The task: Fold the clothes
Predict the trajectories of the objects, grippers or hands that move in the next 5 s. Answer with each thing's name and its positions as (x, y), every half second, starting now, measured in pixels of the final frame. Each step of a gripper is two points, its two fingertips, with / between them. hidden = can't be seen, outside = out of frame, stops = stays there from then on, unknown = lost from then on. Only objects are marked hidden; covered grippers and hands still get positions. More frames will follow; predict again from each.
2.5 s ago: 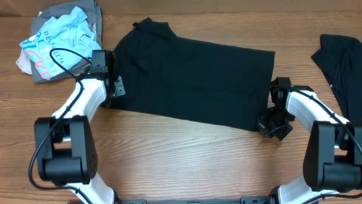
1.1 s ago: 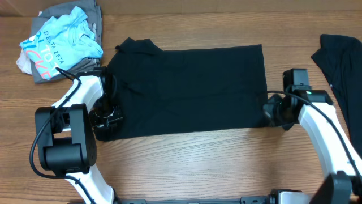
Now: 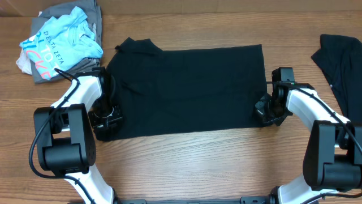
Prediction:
black t-shirt: (183, 90) (185, 97) (186, 104) (188, 109) (188, 109) (188, 109) (190, 112) (200, 116) (205, 118) stops
robot's left gripper: (112, 131)/(112, 131) (118, 143)/(118, 143) (120, 158)/(120, 158) (116, 152)/(116, 152) (116, 149)/(116, 149) (116, 149)/(116, 149) (116, 151)/(116, 151) (115, 153)/(115, 152) (112, 131)/(114, 130) (124, 54)/(148, 48) (131, 61)/(151, 56)
robot's right gripper: (261, 117)/(261, 117) (262, 137)/(262, 137) (275, 147)/(275, 147) (289, 137)/(289, 137) (263, 116)/(263, 116) (263, 130)/(263, 130) (267, 137)/(267, 137) (283, 149)/(283, 149) (297, 137)/(297, 137) (275, 61)/(289, 78) (272, 54)/(290, 72)

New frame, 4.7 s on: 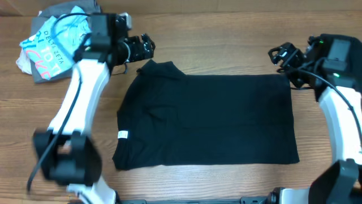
robot's left gripper: (130, 53)/(153, 46) (129, 67)/(148, 62) (132, 74)/(149, 70) (138, 68)/(144, 67) (141, 69)/(141, 68) (141, 70)/(141, 70) stops
robot's right gripper: (268, 53)/(285, 69) (273, 52)/(291, 71) (273, 52)/(291, 70) (273, 51)/(291, 69) (276, 46)/(296, 62) (284, 56)/(306, 70) (276, 67)/(297, 77) (278, 72)/(295, 80) (281, 75)/(292, 81) (276, 77)/(288, 83) (280, 79)/(283, 81)

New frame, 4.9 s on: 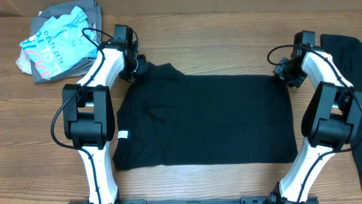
black t-shirt: (205, 118) (205, 118) (206, 122) (206, 126) (206, 130) (206, 132) stops
robot's left gripper: (141, 73)/(141, 72) (140, 71)/(140, 71) (134, 82)/(134, 82) (130, 93)/(130, 93) (131, 108)/(131, 108) (130, 132)/(130, 132) (124, 140)/(131, 140) (137, 134)/(140, 133) (163, 131)/(167, 131) (169, 128)/(178, 130) (163, 131)/(163, 131)
robot's right gripper: (279, 78)/(284, 81) (287, 79)/(287, 79) (289, 87)/(289, 87) (297, 88)/(297, 88) (297, 100)/(297, 100) (299, 108)/(299, 108) (301, 108)/(311, 116) (292, 102)/(315, 118) (276, 94)/(300, 109) (274, 97)/(298, 112) (276, 97)/(295, 110)

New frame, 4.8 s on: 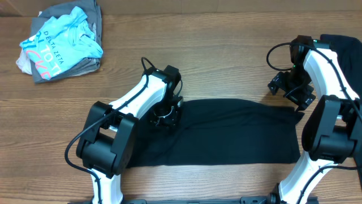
robot's left gripper: (170, 131)/(170, 131) (160, 131)/(160, 131) (158, 131)/(158, 131) (158, 130)/(159, 130) (157, 130)/(159, 130) (157, 130)/(158, 130) (156, 133)/(156, 133) (149, 136)/(149, 136) (146, 140)/(147, 140) (140, 140)/(149, 142) (153, 131)/(163, 133)
robot's right gripper: (274, 96)/(297, 111) (274, 98)/(291, 110) (277, 109)/(291, 120) (290, 113)/(303, 125) (288, 111)/(296, 119) (291, 115)/(292, 115) (293, 117)/(293, 117) (300, 123)/(300, 123) (304, 130)/(304, 130) (299, 141)/(300, 142) (286, 130)/(308, 148)

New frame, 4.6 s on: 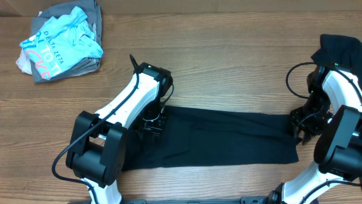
robot's left gripper: (141, 138)/(153, 140) (156, 131)/(165, 132) (160, 137)/(166, 138) (156, 139)/(162, 140) (155, 139)/(162, 140) (155, 139)/(163, 140) (151, 139)/(153, 139) (137, 137)/(152, 137) (135, 137)/(155, 136) (139, 133)/(161, 132) (145, 125)/(162, 125)
robot's right gripper: (296, 139)/(303, 144) (281, 127)/(302, 144) (247, 118)/(267, 132) (239, 129)/(255, 140) (240, 129)/(250, 137) (244, 132)/(245, 133) (249, 142)/(250, 143) (240, 148)/(240, 148) (244, 148)/(252, 152) (232, 139)/(259, 149) (228, 133)/(255, 143)

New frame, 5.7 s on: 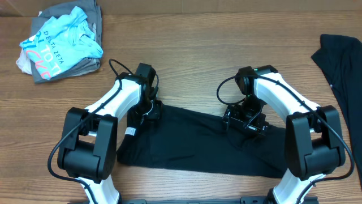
black t-shirt: (203, 141) (201, 140) (201, 140) (200, 139) (200, 139) (200, 140) (197, 140) stops
robot's left gripper: (153, 122)/(154, 122) (146, 119)/(149, 118) (134, 118)/(141, 118) (137, 119)/(145, 118) (145, 119)/(145, 119) (136, 122)/(136, 122) (122, 126)/(123, 126) (110, 128)/(110, 128) (140, 123)/(140, 123) (150, 141)/(150, 141) (148, 138)/(148, 138)
robot's right gripper: (227, 131)/(254, 141) (227, 130)/(253, 140) (226, 130)/(252, 140) (225, 129)/(251, 139) (225, 129)/(251, 139) (226, 124)/(252, 135) (217, 131)/(245, 140) (207, 131)/(234, 138) (242, 126)/(243, 126) (250, 141)/(250, 142) (250, 142)/(251, 143)

